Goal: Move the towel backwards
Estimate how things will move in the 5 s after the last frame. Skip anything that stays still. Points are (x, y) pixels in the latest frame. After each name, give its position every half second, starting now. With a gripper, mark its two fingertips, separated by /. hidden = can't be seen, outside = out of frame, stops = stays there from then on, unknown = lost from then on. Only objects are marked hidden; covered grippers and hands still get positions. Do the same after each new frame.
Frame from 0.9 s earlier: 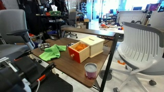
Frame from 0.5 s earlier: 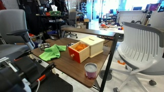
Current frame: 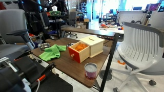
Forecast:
green towel: (52, 52) (52, 52) (52, 52) (52, 52) (53, 53) (53, 53) (54, 51) (55, 46) stops
gripper: (46, 33)/(36, 31) (54, 50)/(46, 47) (59, 57)/(52, 54) (59, 60)/(53, 57) (60, 58)/(59, 57) (60, 58)/(59, 57) (58, 49)/(58, 49) (59, 35)/(59, 35) (60, 28)/(60, 28) (56, 32)/(56, 32) (57, 40)/(57, 40)

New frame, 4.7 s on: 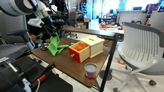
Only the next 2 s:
green towel: (56, 46) (57, 48) stops
gripper: (56, 36)/(55, 36) (60, 42)/(59, 42) (64, 46)/(63, 46) (66, 45)/(62, 44) unknown

